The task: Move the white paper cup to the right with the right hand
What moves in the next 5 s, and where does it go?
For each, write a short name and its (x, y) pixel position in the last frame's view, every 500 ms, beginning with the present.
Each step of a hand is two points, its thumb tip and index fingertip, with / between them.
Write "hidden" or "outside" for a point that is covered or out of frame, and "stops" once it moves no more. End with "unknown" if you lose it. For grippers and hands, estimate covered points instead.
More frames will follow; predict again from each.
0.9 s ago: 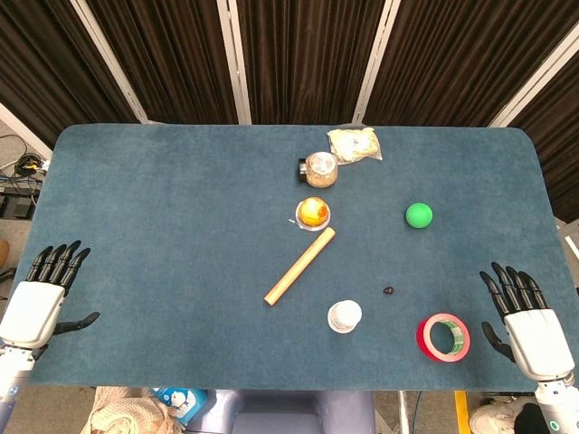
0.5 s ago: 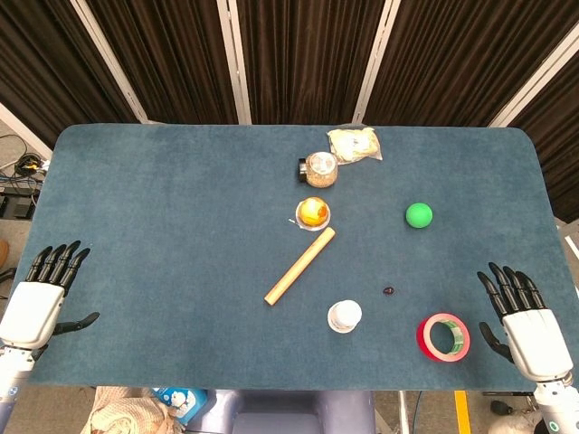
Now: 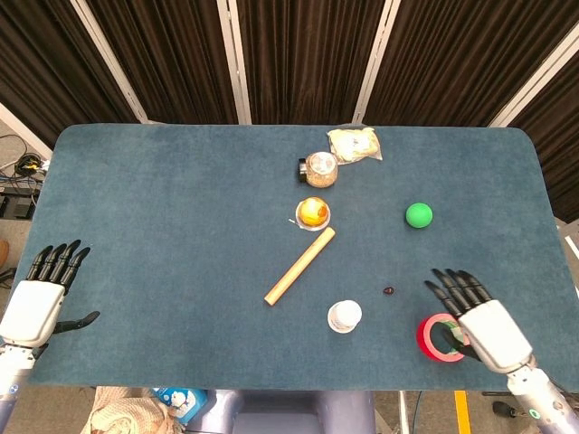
white paper cup: (345, 316) (345, 316) (345, 316) (345, 316) (347, 323) (353, 300) (373, 282) (381, 288) (388, 288) stops
right robot hand: (442, 330)/(425, 281) (395, 334)/(363, 293) (368, 343)/(333, 306) (362, 335)/(327, 297) (355, 331)/(339, 310) (363, 310)/(346, 287) (379, 293)/(369, 268) (388, 298)/(377, 275) (396, 297)/(384, 273) (410, 298)/(388, 257) (435, 297)/(416, 252)

